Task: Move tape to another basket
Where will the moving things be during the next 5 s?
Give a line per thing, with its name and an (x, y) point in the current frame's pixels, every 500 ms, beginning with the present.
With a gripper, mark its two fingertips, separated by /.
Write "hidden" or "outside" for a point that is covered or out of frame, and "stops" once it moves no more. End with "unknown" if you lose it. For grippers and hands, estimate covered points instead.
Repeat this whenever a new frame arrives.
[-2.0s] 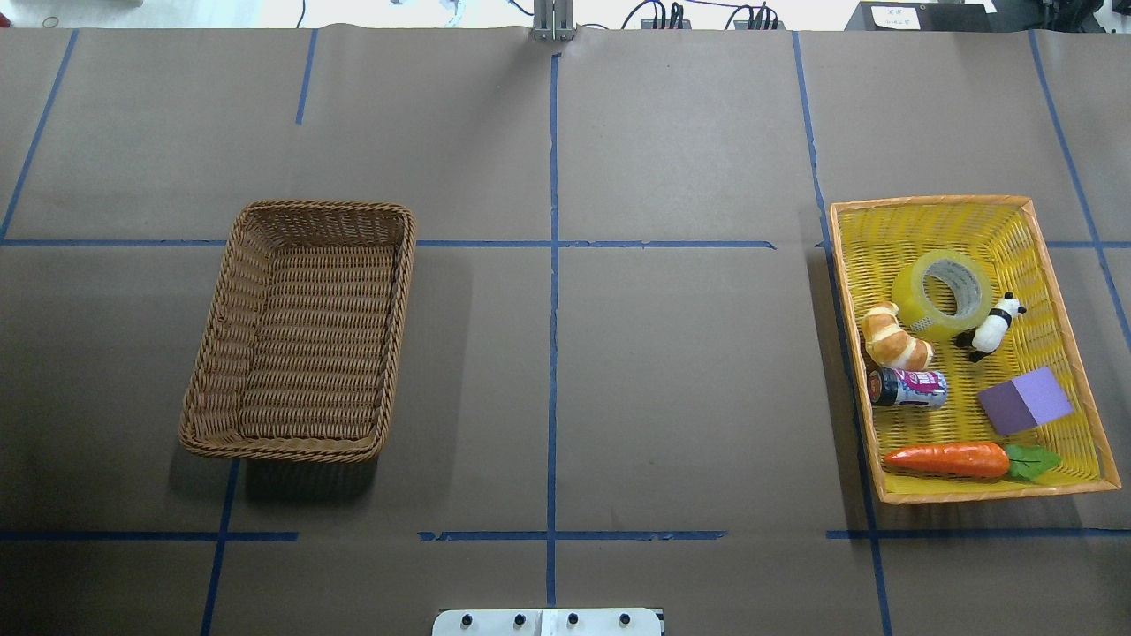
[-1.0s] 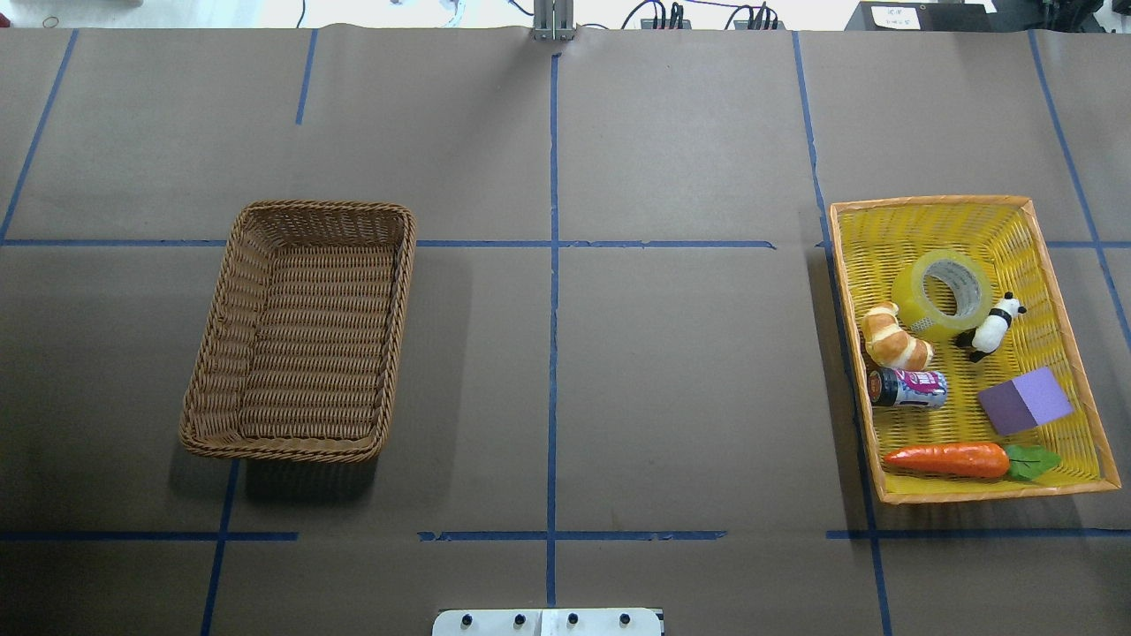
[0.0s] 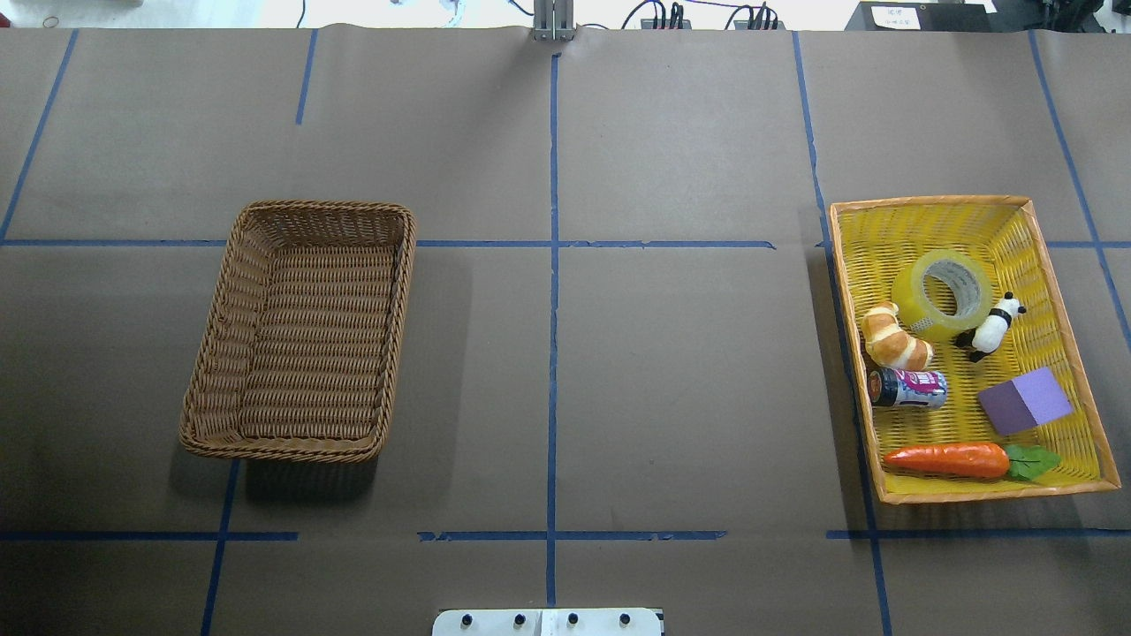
yellow tape roll: (944, 295) (944, 295) (944, 295) (944, 295) (944, 295) (944, 295) (937, 283) (906, 254) (865, 220) (800, 208) (705, 226)
robot's left gripper: outside outside outside outside outside outside outside outside outside outside (105, 211)/(157, 184)
robot's right gripper: outside (1072, 193)/outside (976, 237)/(1034, 230) (941, 269)/(998, 258) (939, 285)/(995, 274) (934, 292)/(986, 281) (951, 281)/(964, 278) (958, 259)/(970, 257) (920, 225)/(933, 225) (804, 218)/(817, 222) (720, 244)/(731, 251)

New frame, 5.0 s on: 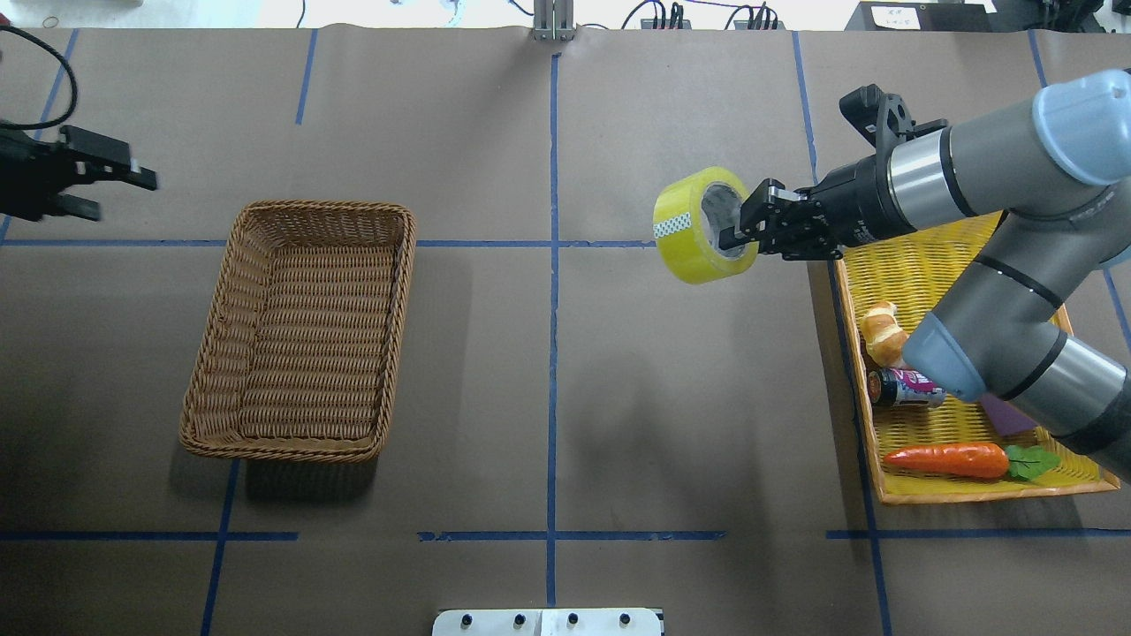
yellow tape roll: (705, 226) (673, 267) (634, 345) (618, 373) (602, 398) (584, 419) (567, 441) (560, 453) stops
robot's left gripper: (105, 211)/(157, 184) (211, 263)/(245, 212) (264, 294)/(280, 226) (336, 336)/(329, 255) (443, 389)/(431, 300) (501, 424)/(491, 333) (531, 427)/(520, 334) (542, 430)/(533, 338) (553, 438)/(543, 346) (556, 437)/(547, 353) (564, 412)/(563, 390)
robot's right gripper: (720, 244)/(731, 251) (685, 284)/(693, 292) (635, 364)/(640, 373) (607, 401)/(611, 410) (604, 405)/(608, 414) (585, 421)/(589, 430) (562, 454)/(565, 463) (556, 467)/(560, 475) (550, 474)/(554, 482) (548, 478)/(552, 486) (559, 466)/(571, 494)

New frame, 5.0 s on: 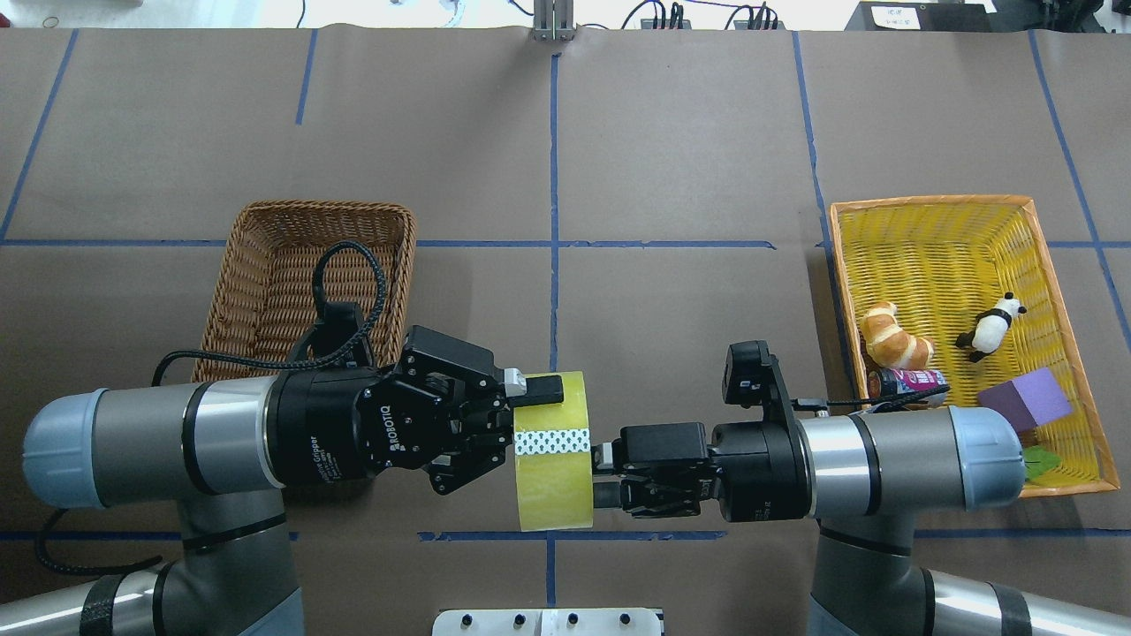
yellow tape roll: (553, 450) (538, 442) (440, 373) (375, 303) (329, 268) (293, 264) (300, 318) (289, 357) (282, 361) (302, 362) (302, 362)
robot's left gripper: (564, 412)/(563, 390) (559, 413)/(557, 391) (461, 341)/(461, 321) (393, 274)/(398, 258) (353, 245)/(362, 233) (319, 244)/(331, 238) (344, 318)/(358, 315) (323, 350)/(339, 348) (310, 352)/(327, 351) (282, 338)/(343, 335) (196, 264)/(267, 264)
robot's right gripper: (559, 466)/(571, 494) (565, 462)/(578, 496) (572, 454)/(584, 489) (624, 344)/(648, 378) (698, 260)/(747, 276) (818, 215)/(879, 209) (942, 181)/(1007, 166) (977, 168)/(1041, 157) (1009, 160)/(1072, 148) (1068, 182)/(1129, 166) outside

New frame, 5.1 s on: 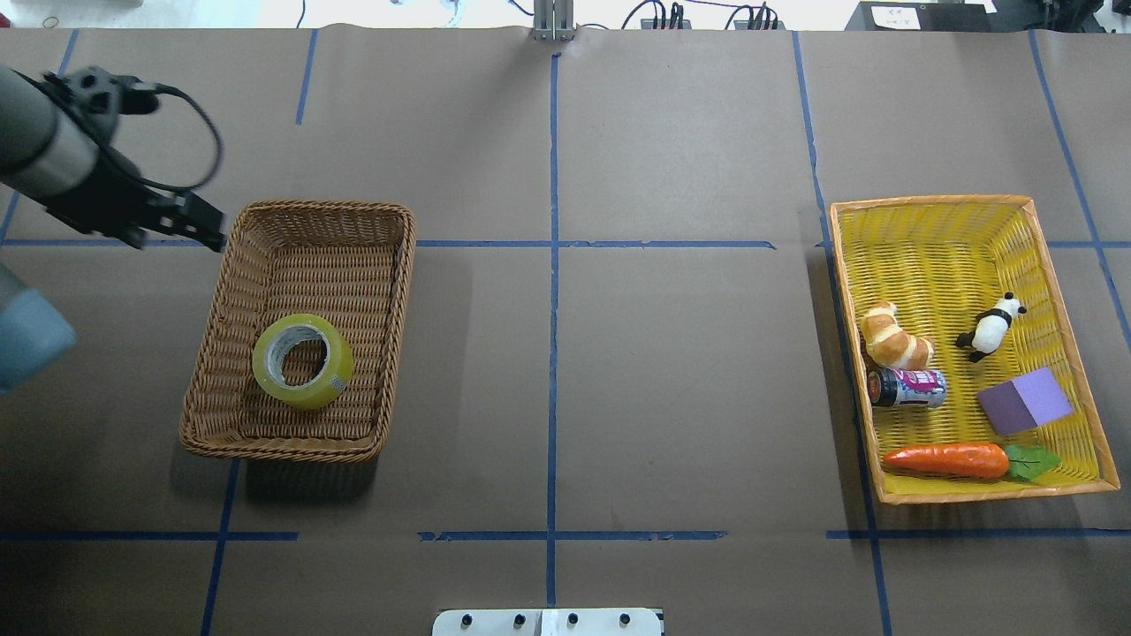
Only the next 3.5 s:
robot's left gripper: (149, 242)/(221, 245) outside/(17, 214) outside outside outside outside outside outside

